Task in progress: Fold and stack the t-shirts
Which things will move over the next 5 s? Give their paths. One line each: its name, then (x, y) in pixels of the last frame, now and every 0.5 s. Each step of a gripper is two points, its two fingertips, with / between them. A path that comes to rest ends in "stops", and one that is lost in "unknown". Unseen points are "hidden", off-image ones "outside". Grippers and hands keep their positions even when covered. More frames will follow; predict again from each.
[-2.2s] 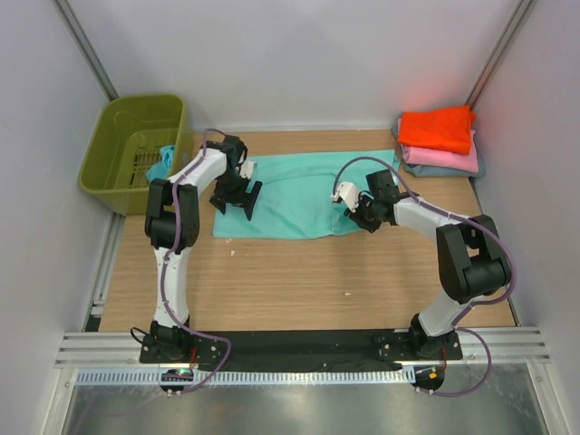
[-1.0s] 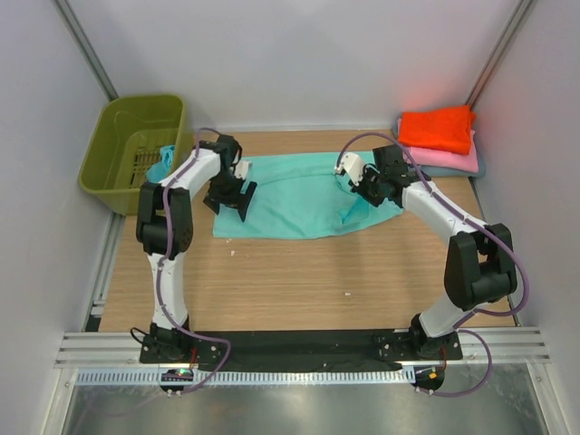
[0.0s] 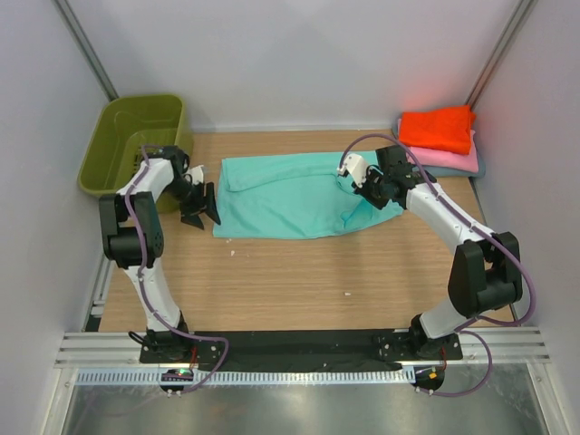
teal t-shirt: (305, 195) (305, 195) (305, 195) (305, 194) (305, 193) (308, 189) (308, 186) stops
robot's left gripper: (205, 228)/(219, 223) (208, 231)/(221, 227) (212, 235)/(223, 232) (216, 235)/(219, 234) (214, 230)/(214, 230) (221, 203)/(221, 203) (219, 192)/(219, 192) (216, 180)/(216, 180) (211, 171)/(224, 173) (226, 175)/(233, 177) (228, 193)/(234, 194)
robot's right gripper: (368, 198)/(368, 198) (368, 198)/(368, 198) (369, 198)/(369, 198) (370, 201)/(370, 201) (374, 197)/(374, 197) (376, 186)/(376, 186) (380, 171)/(380, 171) (378, 159)/(378, 159) (375, 148)/(384, 141) (362, 162)/(371, 157) (359, 179)/(367, 174)

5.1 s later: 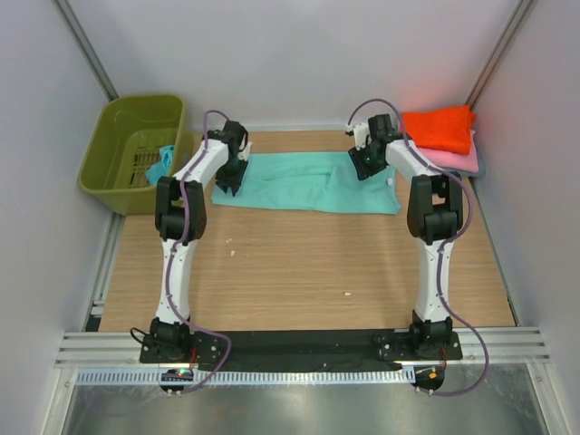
teal t-shirt: (308, 182) (303, 185) (303, 191) (304, 190) (304, 190) (303, 192) (299, 197) (297, 201) (299, 213) (302, 217) (304, 219)
robot's left gripper: (227, 193)/(234, 195) (222, 208)/(229, 210) (227, 227)/(234, 231) (220, 223)/(227, 230) (220, 231)/(226, 239) (224, 240)/(225, 241) (232, 252)/(232, 252) (257, 271)/(257, 271) (296, 289)/(296, 289) (316, 291)/(316, 291) (328, 281)/(329, 290)
robot's right gripper: (359, 179)/(367, 175) (358, 166)/(366, 162) (355, 163)/(364, 159) (362, 146)/(372, 142) (364, 163)/(374, 159) (365, 172)/(375, 167) (359, 184)/(368, 180) (343, 165)/(353, 160) (328, 160)/(337, 156) (325, 161)/(334, 157) (336, 145)/(350, 139)

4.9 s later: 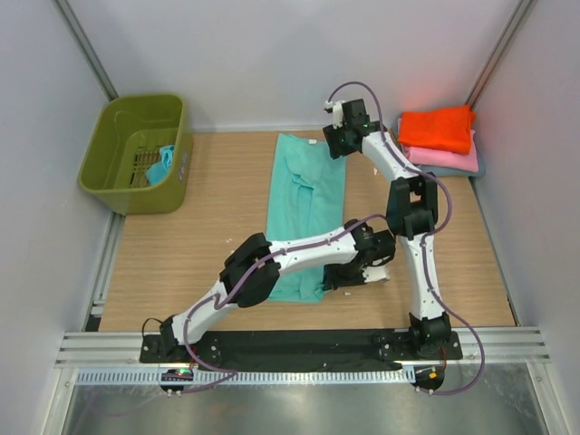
teal t-shirt: (304, 218) (304, 219) (304, 219) (304, 219) (304, 219) (305, 217) (307, 209) (308, 188) (308, 183) stops
robot's left gripper: (326, 287)/(326, 290) (318, 223)/(331, 256) (236, 264)/(262, 262) (255, 283)/(273, 272) (257, 286)/(269, 278) (262, 289)/(267, 285) (270, 267)/(270, 267) (276, 206)/(276, 206) (269, 174)/(279, 168) (256, 219)/(269, 208) (260, 230)/(272, 218)
robot's right gripper: (331, 155)/(343, 150) (364, 122)/(389, 120) (345, 274)/(362, 287) (329, 285)/(345, 299) (326, 289)/(338, 299) (324, 293)/(332, 299) (335, 271)/(335, 271) (337, 218)/(337, 218) (331, 176)/(342, 183) (339, 218)/(351, 228) (338, 224)/(349, 234)

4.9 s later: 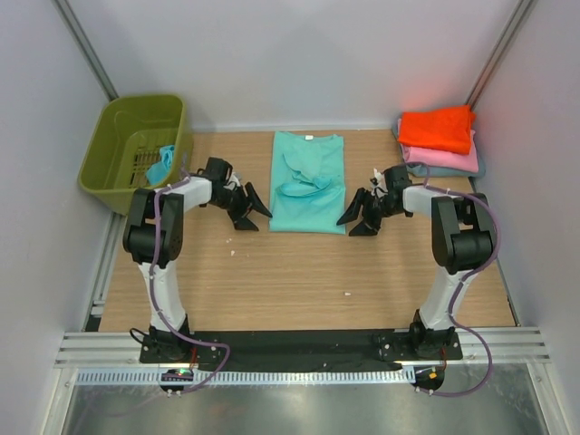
teal t-shirt: (308, 183) (307, 183) (310, 182) (311, 185) (310, 181) (311, 166) (311, 166) (311, 167) (312, 168) (333, 161) (363, 152)
robot's left gripper: (259, 228)/(271, 216) (273, 231)/(281, 223) (276, 224)/(276, 224) (282, 202)/(282, 202) (287, 170)/(287, 170) (267, 141)/(287, 136) (276, 150)/(294, 146) (283, 169)/(300, 165) (291, 175)/(307, 172) (280, 167)/(304, 172) (241, 144)/(269, 155)
robot's right gripper: (338, 224)/(349, 234) (332, 226)/(340, 233) (339, 225)/(339, 225) (344, 207)/(344, 207) (342, 193)/(342, 193) (343, 156)/(356, 162) (345, 179)/(357, 188) (337, 168)/(347, 177) (327, 169)/(333, 174) (344, 153)/(344, 153) (380, 141)/(380, 141)

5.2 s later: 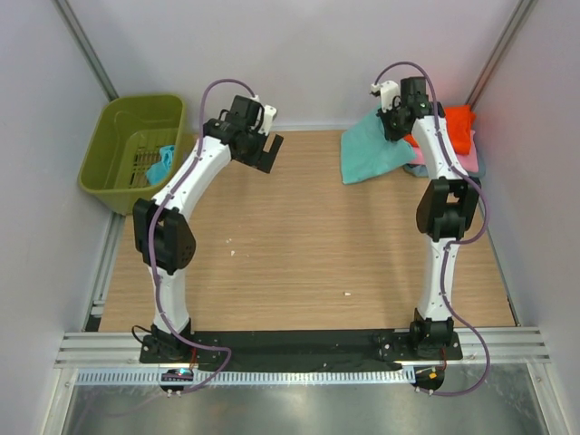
teal t-shirt: (374, 149) (407, 124) (440, 111) (450, 123) (458, 122) (460, 122) (460, 122) (460, 122) (459, 123) (451, 131) (446, 136)
robot's left gripper: (240, 157)/(268, 168) (241, 162)/(268, 173) (249, 166)/(276, 179) (254, 171)/(279, 186) (258, 173)/(283, 189) (258, 175)/(283, 190) (258, 177)/(283, 192) (260, 177)/(285, 193) (263, 179)/(288, 195) (265, 180)/(290, 196) (266, 167)/(291, 184)
robot's right gripper: (388, 137)/(388, 136) (417, 104)/(417, 104) (461, 96)/(461, 96) (461, 116)/(461, 116) (474, 110)/(502, 101) (418, 125)/(441, 115) (416, 136)/(435, 127) (421, 137)/(429, 133) (424, 133)/(424, 133) (417, 120)/(417, 120) (392, 127)/(419, 116)

